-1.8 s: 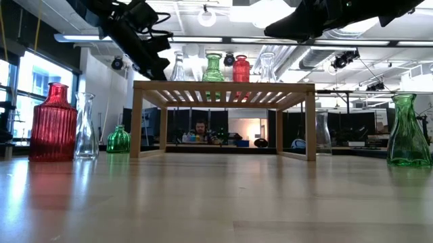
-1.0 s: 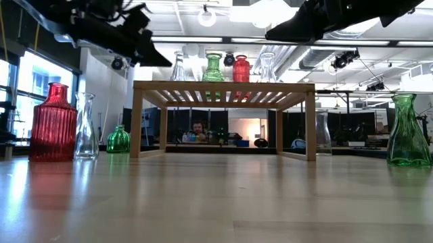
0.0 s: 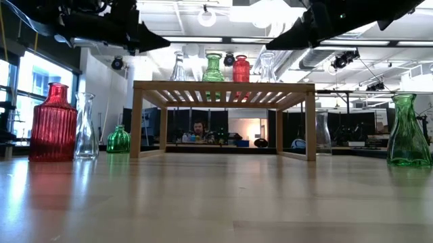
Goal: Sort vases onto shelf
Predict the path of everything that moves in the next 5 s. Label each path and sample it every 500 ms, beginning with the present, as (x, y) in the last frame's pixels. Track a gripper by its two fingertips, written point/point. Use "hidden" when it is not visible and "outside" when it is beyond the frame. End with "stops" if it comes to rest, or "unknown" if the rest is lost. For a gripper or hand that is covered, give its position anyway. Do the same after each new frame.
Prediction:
robot's left gripper: (170, 44)/(170, 44) (170, 41)/(170, 41) (171, 39)/(171, 39) (167, 47)/(167, 47) (157, 43)/(157, 43) (155, 37)/(155, 37) (155, 30)/(155, 30) (155, 31)/(155, 31) (155, 25)/(155, 25) stops
robot's right gripper: (266, 48)/(266, 48) (267, 55)/(267, 55) (269, 48)/(269, 48) (269, 49)/(269, 49) (270, 50)/(270, 50) (281, 46)/(281, 46) (313, 59)/(313, 59) (322, 87)/(328, 87) (314, 96)/(331, 97) (313, 110)/(332, 111) (311, 123)/(329, 123)

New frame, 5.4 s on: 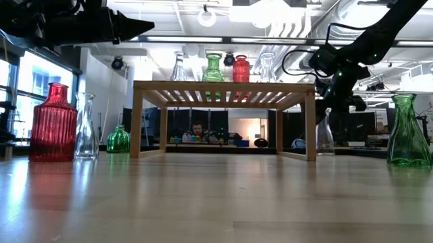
clear glass vase: (323, 132) (326, 100) (329, 68) (287, 56) (279, 65) (276, 65) stops
robot's right gripper: (317, 123)/(325, 123) (321, 107)/(329, 107) (324, 55)/(331, 56) (282, 35)/(287, 37) (275, 52)/(281, 54) (270, 59)/(277, 61) (269, 59)/(279, 61) (270, 53)/(282, 55) (283, 24)/(293, 29) (289, 61)/(290, 62) (287, 78)/(287, 78)

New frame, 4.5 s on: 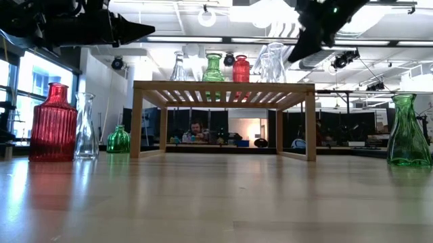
robot's left gripper: (156, 29)/(156, 29) (156, 29)/(156, 29) (156, 30)/(156, 30) (156, 30)/(156, 30) (154, 28)/(154, 28) (155, 24)/(155, 24) (153, 25)/(153, 25) (97, 33)/(95, 28) (62, 72)/(58, 65) (58, 87)/(54, 81) (62, 94)/(58, 91)
robot's right gripper: (289, 61)/(290, 62) (287, 78)/(287, 78) (281, 85)/(281, 85) (283, 65)/(283, 65) (280, 49)/(280, 49) (258, 58)/(258, 58) (245, 58)/(245, 58) (245, 58)/(245, 58) (248, 51)/(248, 51) (254, 42)/(254, 42) (254, 41)/(254, 41)

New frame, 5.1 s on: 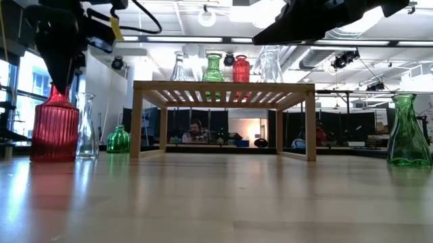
red ribbed glass vase: (55, 125) (115, 116) (168, 118) (177, 127) (177, 128) (177, 128) (177, 128) (175, 128) (171, 128) (171, 128) (175, 113)
robot's left gripper: (64, 93)/(61, 91) (113, 70)/(112, 62) (173, 85)/(170, 80) (183, 97)/(179, 91) (190, 83)/(186, 77) (181, 50)/(176, 42) (159, 14)/(156, 9) (154, 7)/(152, 3) (154, 4)/(152, 1) stops
robot's right gripper: (254, 41)/(254, 41) (260, 54)/(260, 54) (269, 67)/(269, 67) (275, 61)/(275, 61) (272, 63)/(272, 63) (262, 57)/(261, 60) (205, 47)/(210, 60) (160, 74)/(177, 86) (163, 84)/(181, 94) (160, 91)/(176, 99) (164, 92)/(169, 95)

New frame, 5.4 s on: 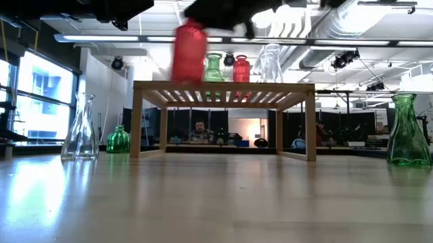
red ribbed glass vase: (189, 50) (237, 61) (242, 65) (246, 68) (247, 68) stops
robot's right gripper: (187, 18)/(191, 23) (232, 42)/(237, 43) (241, 50)/(246, 51) (241, 54)/(249, 55) (240, 54)/(251, 56) (238, 40)/(251, 41) (235, 30)/(246, 30) (242, 72)/(243, 72) (244, 78)/(244, 78) (252, 69)/(252, 69) (251, 74)/(251, 74)

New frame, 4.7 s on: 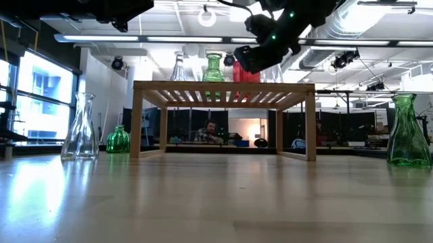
robot's right gripper: (252, 72)/(252, 72) (254, 69)/(254, 69) (255, 76)/(255, 75) (253, 74)/(253, 74) (260, 73)/(260, 73) (258, 76)/(258, 76) (255, 73)/(255, 73) (247, 65)/(247, 65) (264, 53)/(264, 53) (277, 71)/(277, 71) (304, 64)/(304, 64)

